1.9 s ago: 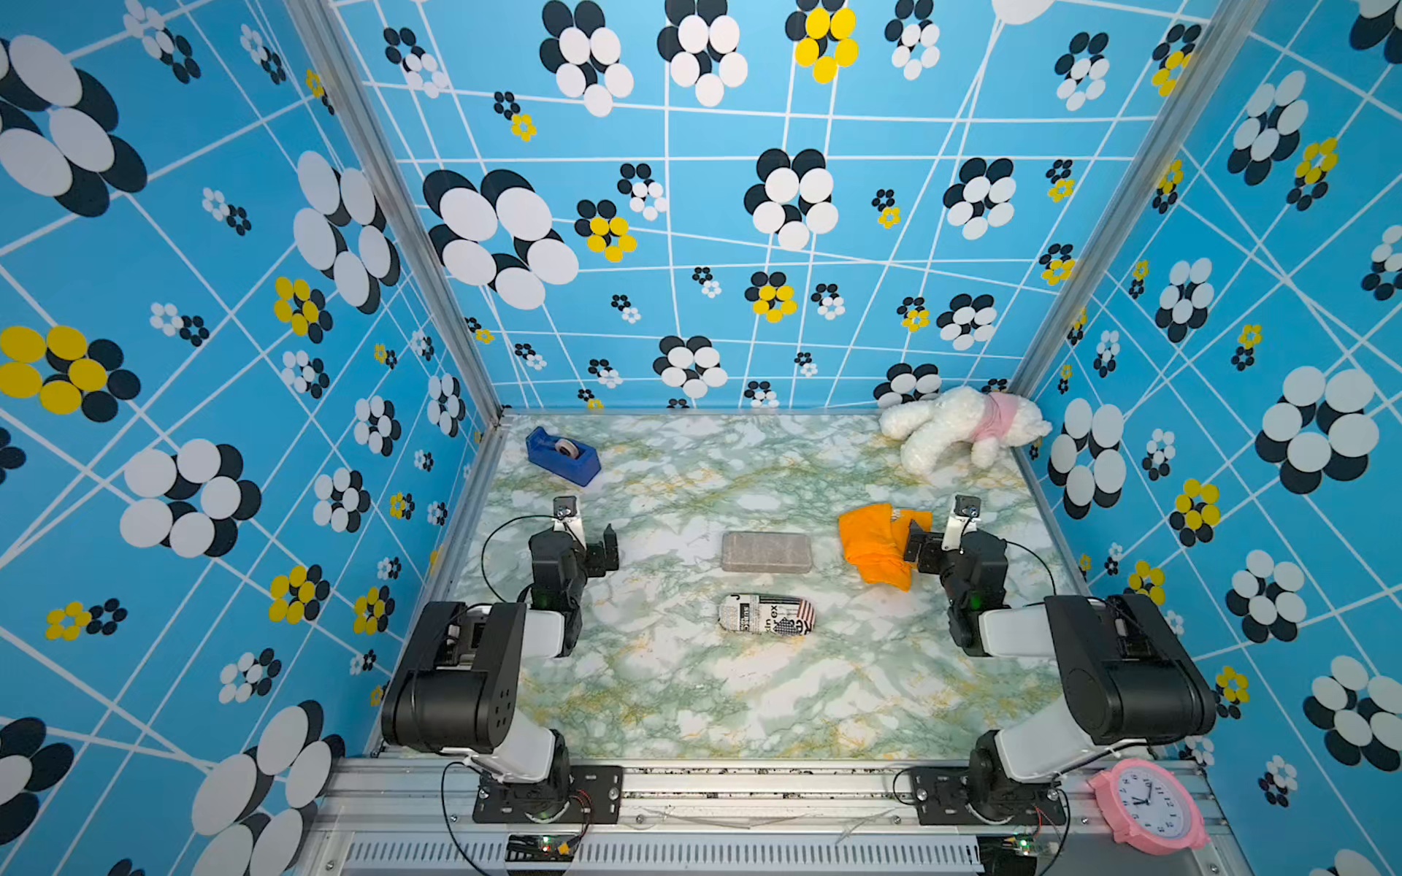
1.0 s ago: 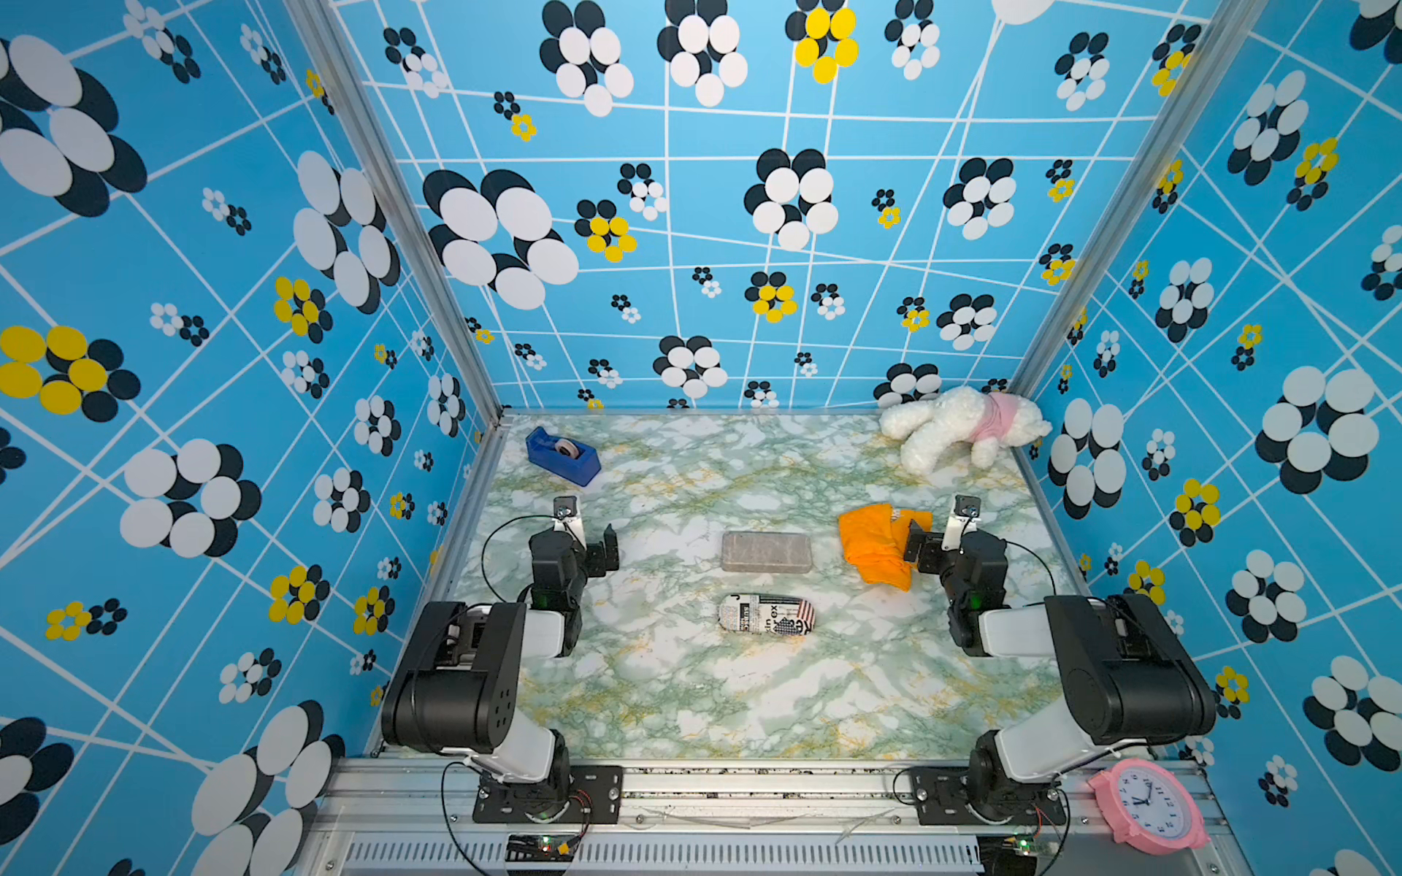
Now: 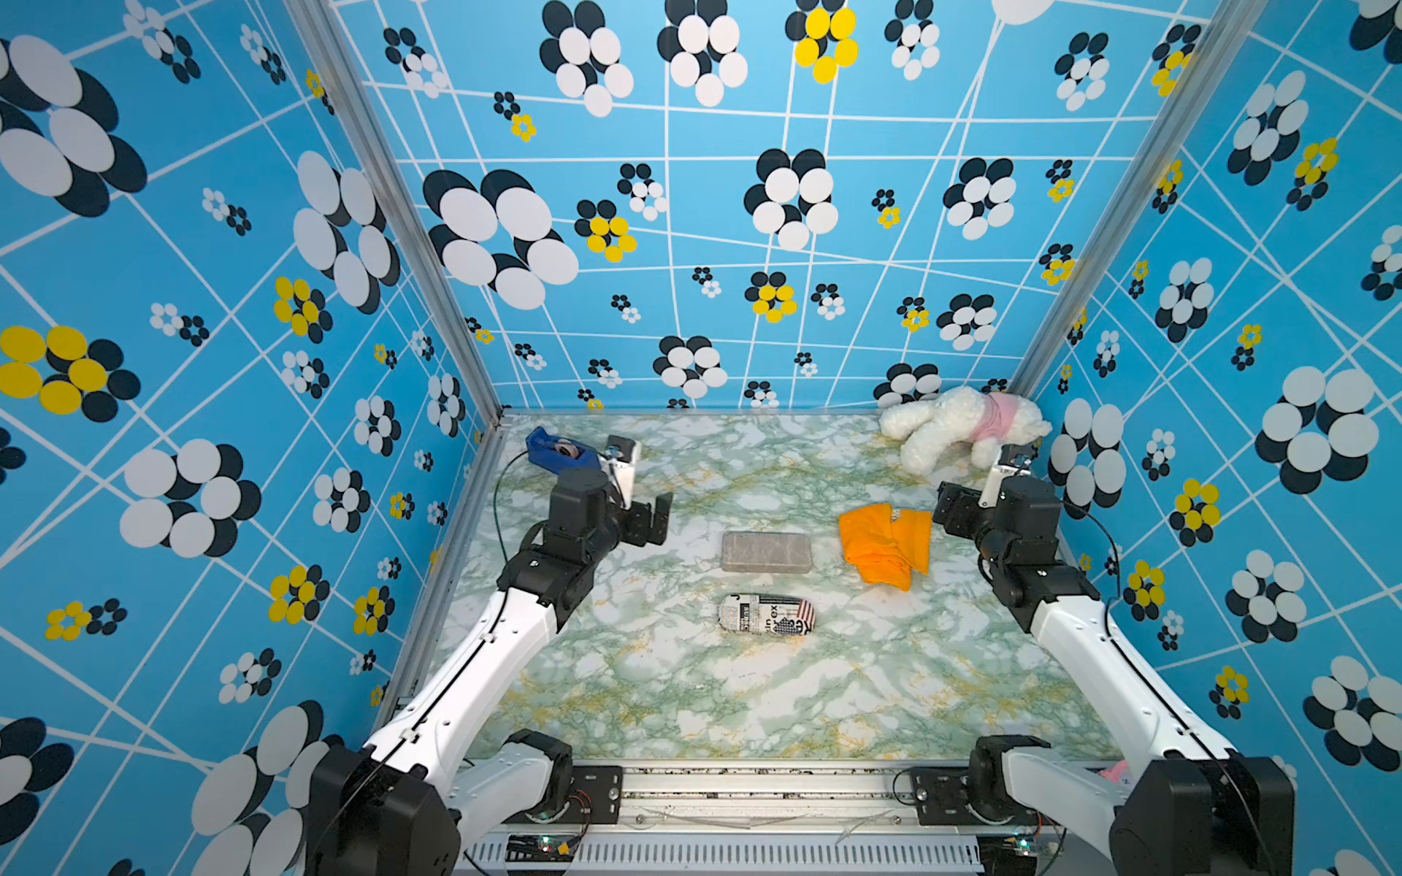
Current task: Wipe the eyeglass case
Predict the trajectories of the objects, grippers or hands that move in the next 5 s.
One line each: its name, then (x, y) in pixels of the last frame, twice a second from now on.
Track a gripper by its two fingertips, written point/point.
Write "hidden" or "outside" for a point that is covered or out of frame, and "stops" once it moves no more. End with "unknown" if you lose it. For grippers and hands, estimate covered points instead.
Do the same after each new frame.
robot's left gripper: (613, 482)/(669, 497) (733, 575)/(744, 624) (744, 592)/(745, 638) (745, 591)/(746, 636) (734, 598)/(735, 644) (737, 592)/(738, 637) stops
robot's right gripper: (943, 485)/(991, 497) (865, 501)/(910, 502) (853, 509)/(902, 511) (845, 512)/(892, 514) (840, 516)/(885, 518) (840, 515)/(885, 516) (846, 517)/(891, 518) (862, 538)/(908, 537) (846, 540)/(891, 534) (861, 558)/(890, 556) (883, 564)/(886, 564)

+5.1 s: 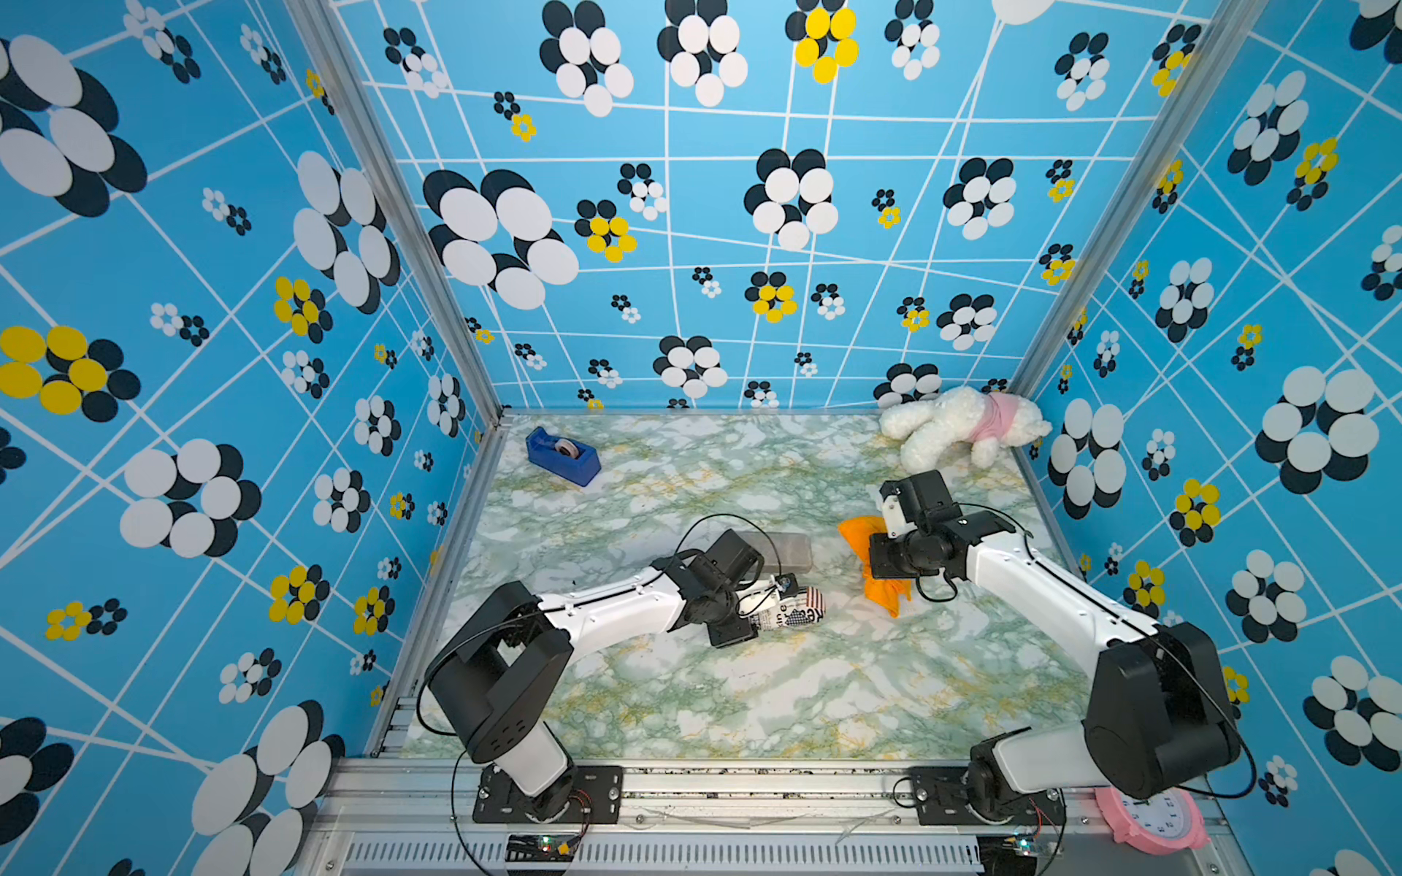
newspaper-print eyeglass case: (778, 613) (785, 621) (797, 622) (804, 624) (806, 624) (808, 622) (807, 624) (810, 620) (804, 619) (802, 611) (798, 603)
orange cloth: (881, 563) (848, 591) (846, 618) (849, 619) (834, 624) (855, 612) (839, 613) (880, 598) (884, 589) (855, 617) (852, 601)
robot's left gripper: (742, 600)/(751, 634) (756, 613)/(765, 647) (785, 614)/(794, 648) (789, 613)/(799, 646) (790, 612)/(801, 645) (792, 610)/(803, 643) (788, 610)/(799, 643) (785, 609)/(797, 642) (771, 614)/(786, 644) (786, 605)/(805, 630) (792, 607)/(813, 621)
robot's right gripper: (874, 562)/(877, 561) (843, 601)/(846, 601) (832, 618)/(835, 619) (826, 619)/(829, 620) (821, 623)/(823, 624) (855, 609)/(858, 610) (819, 615)/(822, 616) (872, 590)/(875, 592) (892, 582)/(896, 582) (842, 618)/(846, 618) (841, 606)/(844, 606)

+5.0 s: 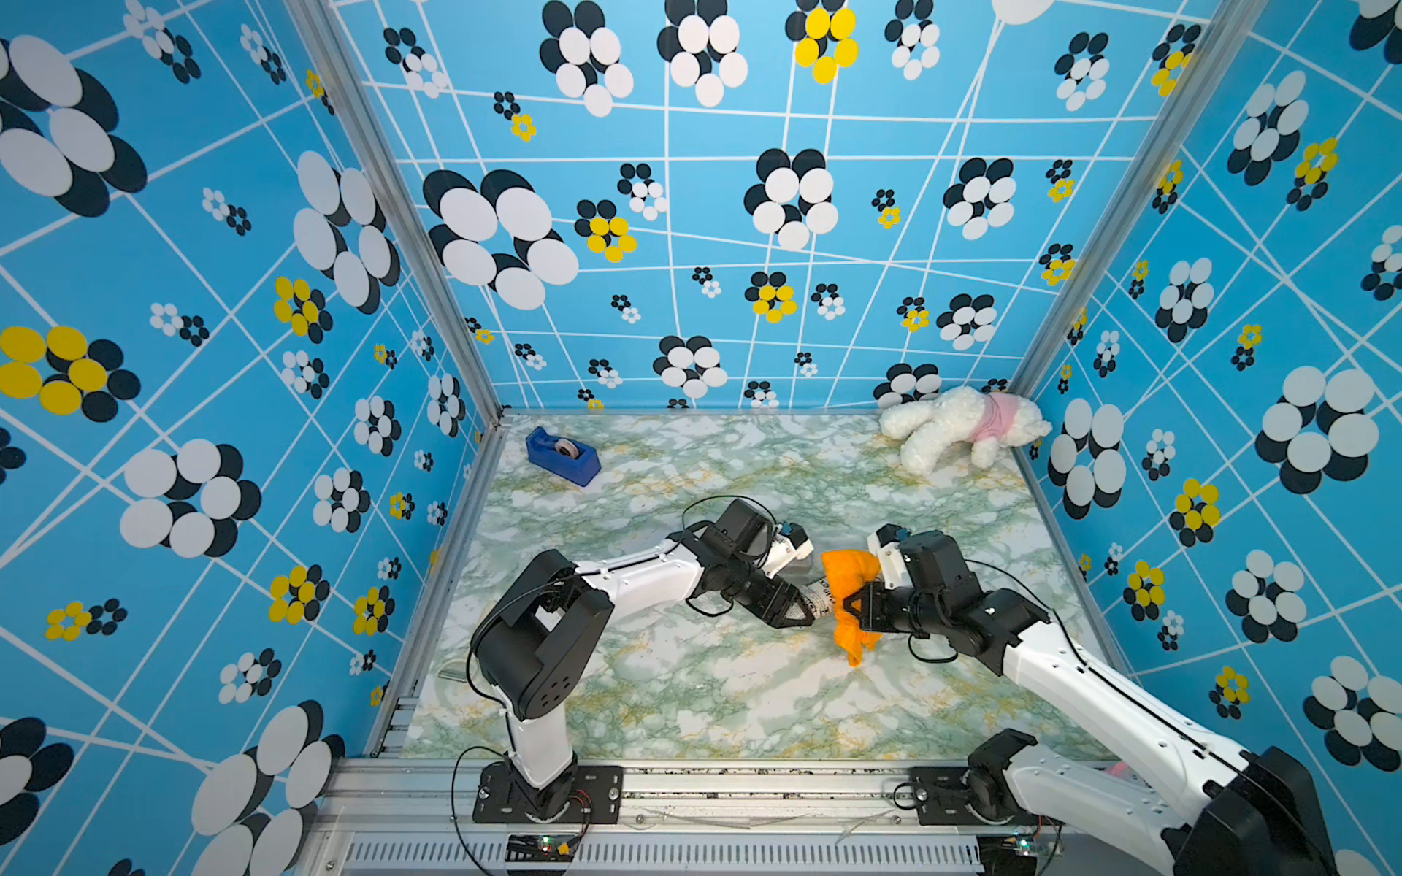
newspaper-print eyeglass case: (797, 602) (796, 599) (797, 597) (802, 594) (814, 592) (826, 601) (818, 583) (813, 572) (812, 573) (810, 569) (810, 541)
orange cloth: (852, 600) (841, 596) (828, 591) (838, 576) (874, 547) (884, 502) (848, 534) (827, 553) (830, 554) (843, 565) (878, 577)
robot's left gripper: (792, 608)/(812, 622) (788, 609)/(807, 617) (790, 609)/(808, 617) (785, 609)/(804, 617) (791, 606)/(807, 618) (784, 600)/(797, 636) (799, 550)/(798, 578) (802, 562)/(792, 585) (798, 557)/(789, 580) (794, 560)/(783, 583) (772, 526)/(776, 552)
robot's right gripper: (846, 604)/(850, 604) (823, 598)/(826, 598) (850, 578)/(853, 578) (814, 592)/(817, 592) (877, 554)/(880, 555) (885, 492)/(888, 493) (829, 535)/(832, 535) (830, 557)/(833, 557) (805, 554)/(808, 554) (847, 560)/(851, 560) (873, 572)/(877, 572)

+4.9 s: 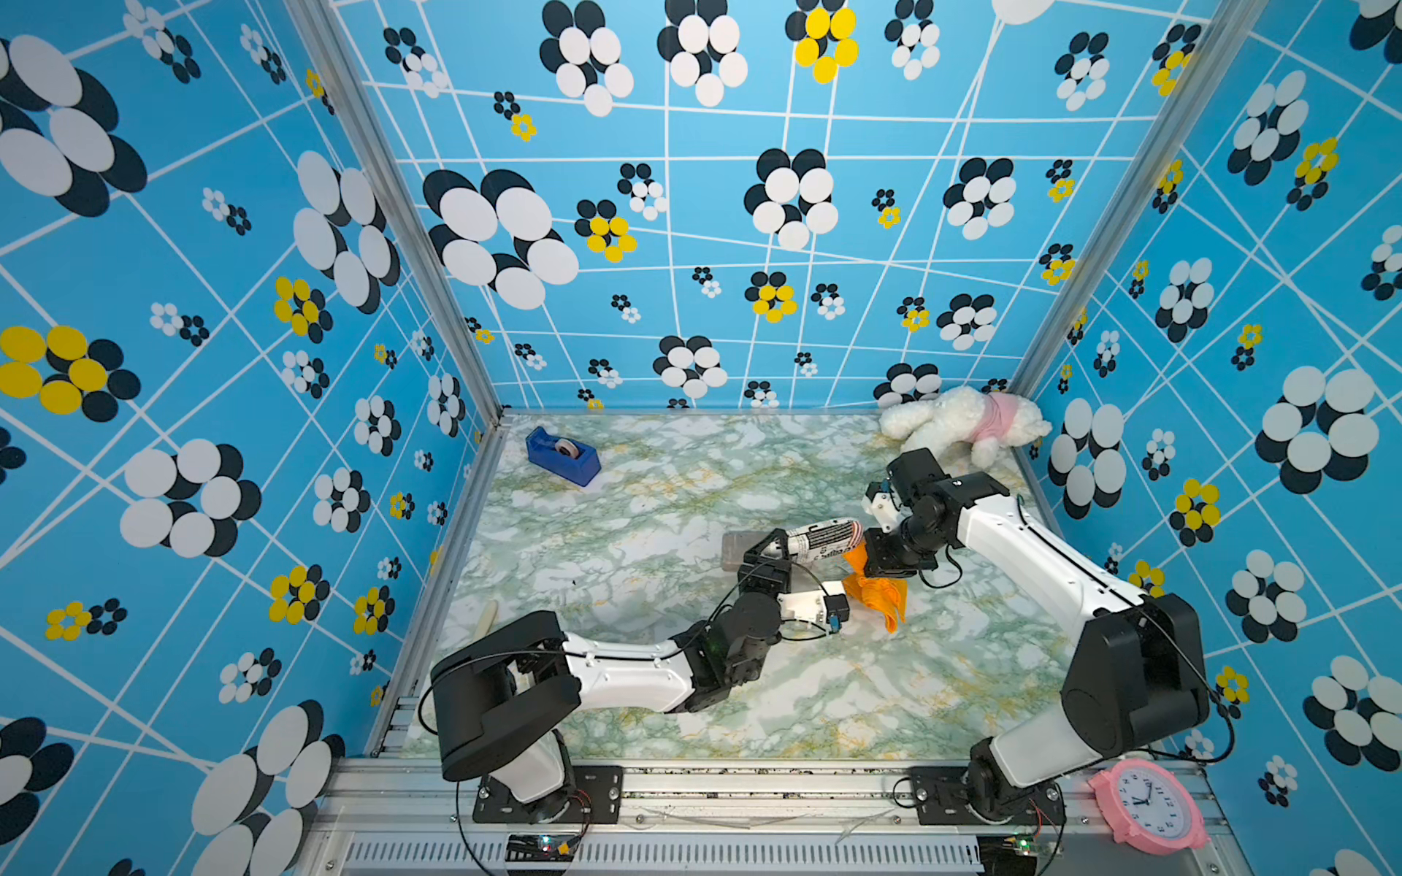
newspaper-print eyeglass case: (815, 541) (789, 543) (793, 545) (791, 547) (789, 547) (783, 547) (782, 540) (784, 545) (782, 540) (788, 555) (774, 553)
orange cloth: (876, 585) (883, 545) (848, 519) (840, 516) (835, 510) (829, 532) (841, 527) (835, 537) (833, 549) (834, 509) (836, 545)
robot's left gripper: (781, 531)/(781, 555) (747, 538)/(760, 569) (745, 547)/(762, 580) (745, 544)/(762, 578) (747, 547)/(764, 581) (743, 547)/(758, 581) (735, 536)/(751, 571) (738, 541)/(752, 576) (741, 534)/(755, 569) (748, 546)/(760, 582) (723, 541)/(739, 576)
robot's right gripper: (868, 572)/(872, 572) (884, 542)/(888, 542) (851, 517)/(852, 517) (832, 565)/(833, 566) (832, 508)/(833, 508) (828, 527)/(829, 527) (845, 528)/(846, 528) (833, 533)/(834, 534) (835, 563)/(836, 564) (828, 507)/(829, 508) (835, 555)/(836, 555)

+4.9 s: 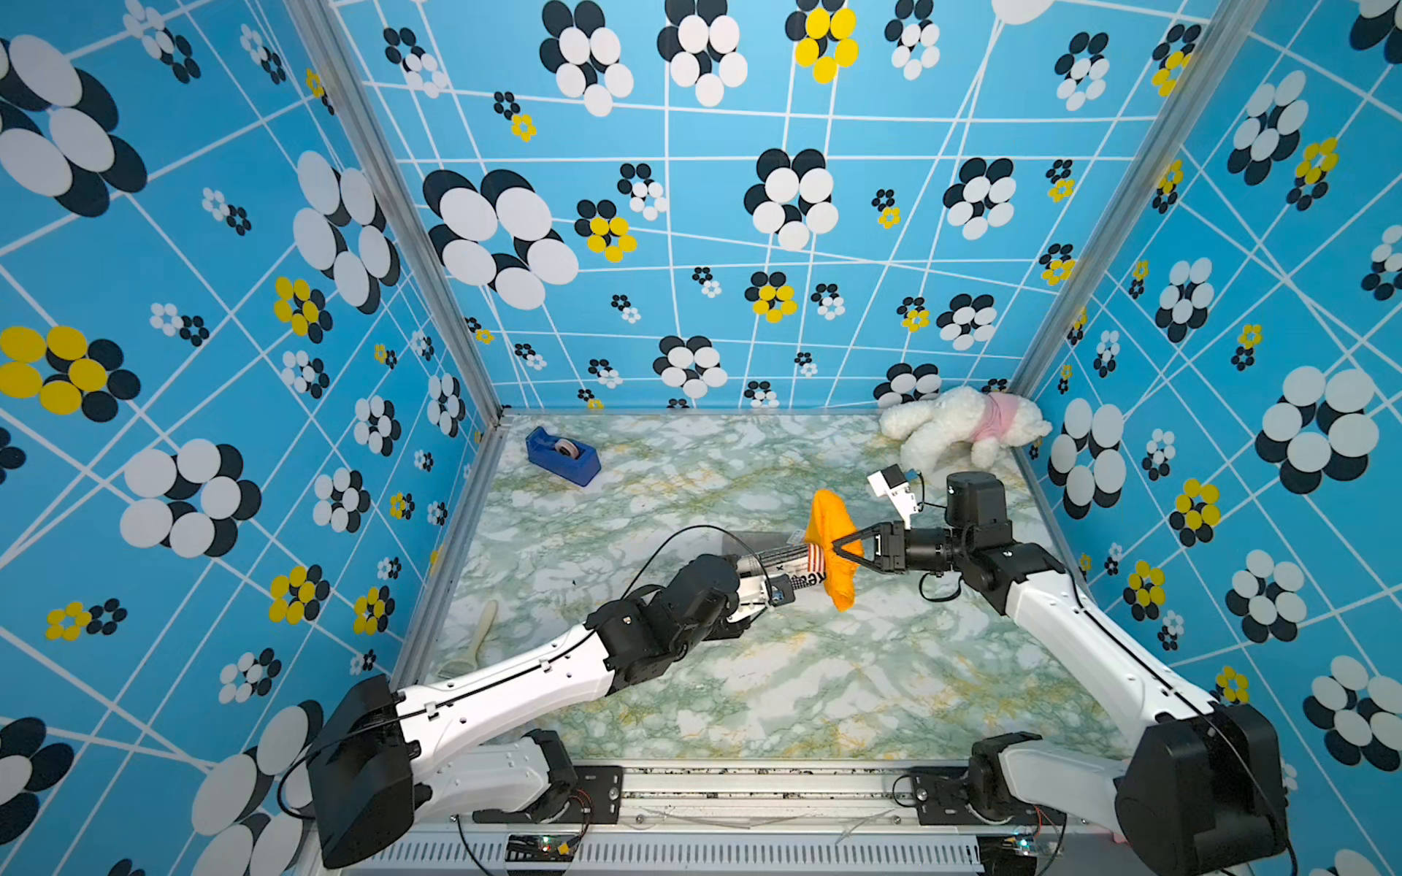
newspaper-print eyeglass case: (778, 569) (758, 488) (781, 481) (804, 473) (802, 480) (801, 486) (800, 493) (796, 495) (793, 497) (791, 499) (782, 493)
orange cloth: (833, 545) (850, 543) (838, 525) (826, 506) (830, 482) (835, 458) (839, 434) (837, 439) (835, 445) (819, 495) (806, 528)
robot's left gripper: (735, 556)/(746, 593) (726, 516)/(753, 534) (781, 525)/(788, 518) (801, 517)/(799, 500) (809, 528)/(806, 512) (805, 537)/(803, 520) stops
robot's right gripper: (831, 548)/(832, 548) (850, 547)/(852, 546) (838, 535)/(840, 534) (810, 519)/(812, 517) (834, 450)/(837, 448) (823, 507)/(825, 505) (831, 447)/(832, 445) (802, 547)/(803, 545) (824, 453)/(825, 452) (812, 496)/(813, 495) (799, 531)/(799, 531)

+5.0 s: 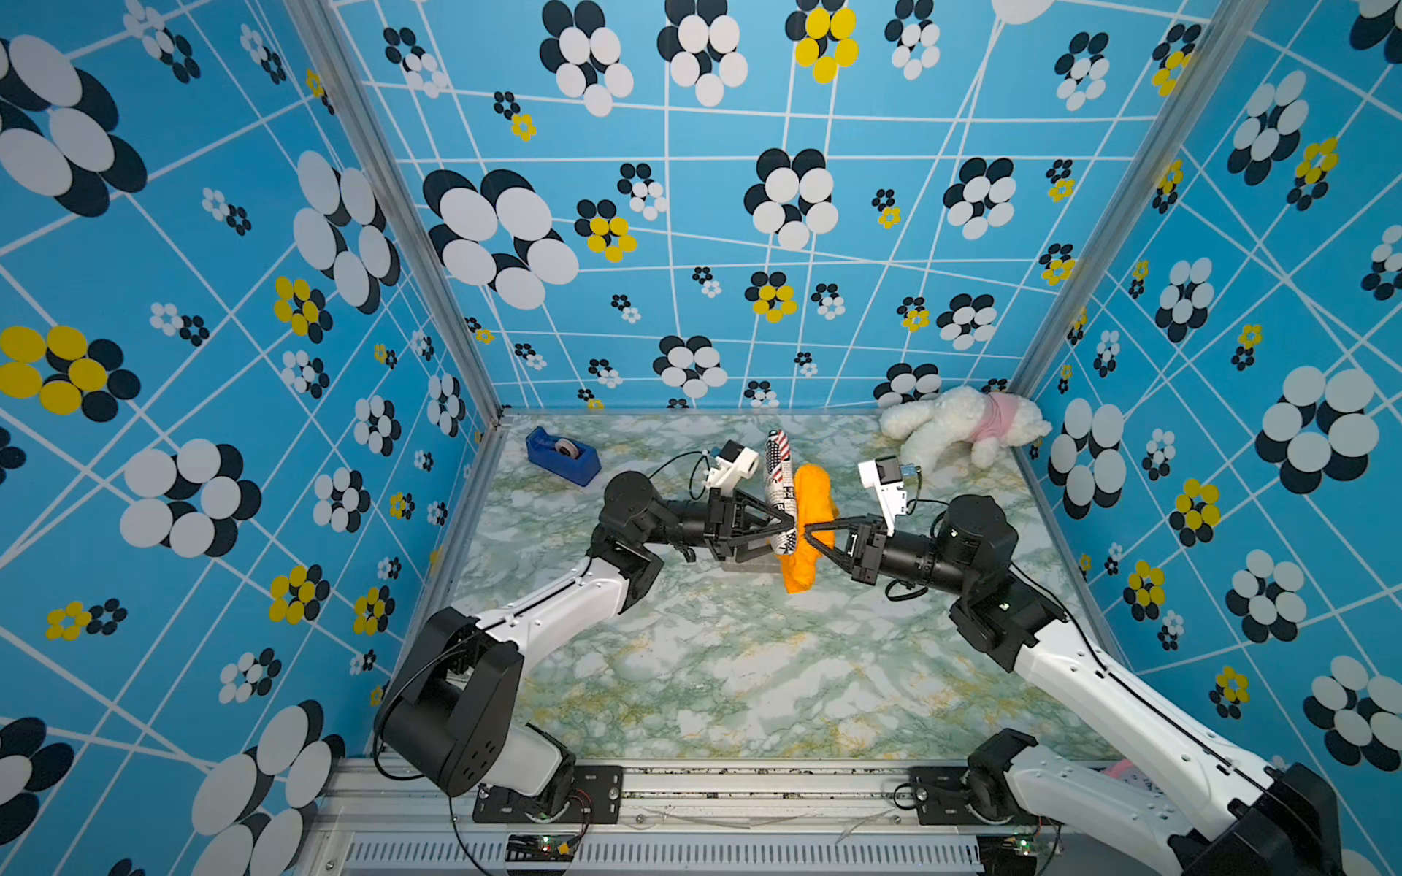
newspaper-print eyeglass case: (782, 493) (773, 480) (756, 512) (737, 554) (720, 618) (744, 631) stops
orange cloth: (806, 528) (780, 585) (835, 545) (877, 518) (872, 540) (875, 543) (877, 545) (878, 538) (877, 526) stops
robot's left gripper: (795, 539)/(794, 524) (786, 523)/(787, 507) (781, 531)/(786, 514) (728, 614)/(756, 596) (701, 668)/(727, 642) (732, 679)/(755, 651) (756, 670)/(779, 641) (755, 674)/(799, 635) (705, 549)/(758, 556) (720, 570)/(722, 628) (740, 579)/(728, 632)
robot's right gripper: (799, 531)/(799, 531) (781, 587)/(781, 585) (802, 574)/(803, 572) (861, 526)/(864, 526) (862, 545)/(865, 545) (865, 548)/(868, 548) (868, 551)/(871, 551) (866, 551)/(869, 552) (868, 542)/(872, 542) (864, 526)/(867, 526) (857, 531)/(860, 532)

